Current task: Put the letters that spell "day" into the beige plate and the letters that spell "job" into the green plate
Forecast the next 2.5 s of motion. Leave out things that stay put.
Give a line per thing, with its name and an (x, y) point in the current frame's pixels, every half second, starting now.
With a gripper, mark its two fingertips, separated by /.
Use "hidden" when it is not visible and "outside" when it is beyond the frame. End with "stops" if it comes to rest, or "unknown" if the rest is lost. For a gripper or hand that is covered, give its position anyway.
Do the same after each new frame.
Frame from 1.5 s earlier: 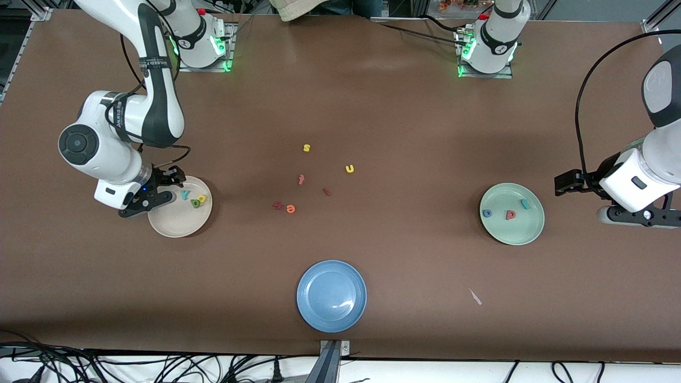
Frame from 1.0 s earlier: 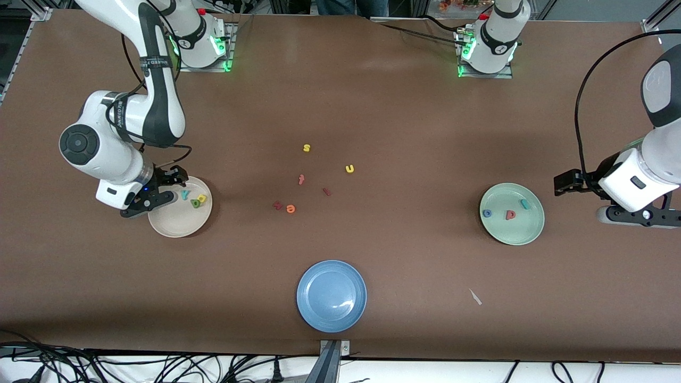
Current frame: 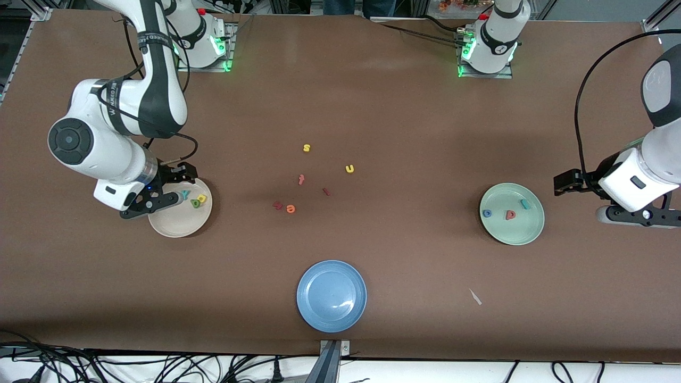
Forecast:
robot's right gripper: (162, 190)/(191, 180) (158, 187)/(191, 177) (153, 183)/(190, 171) (143, 180)/(180, 169) (132, 171)/(170, 160) (117, 143)/(156, 132)

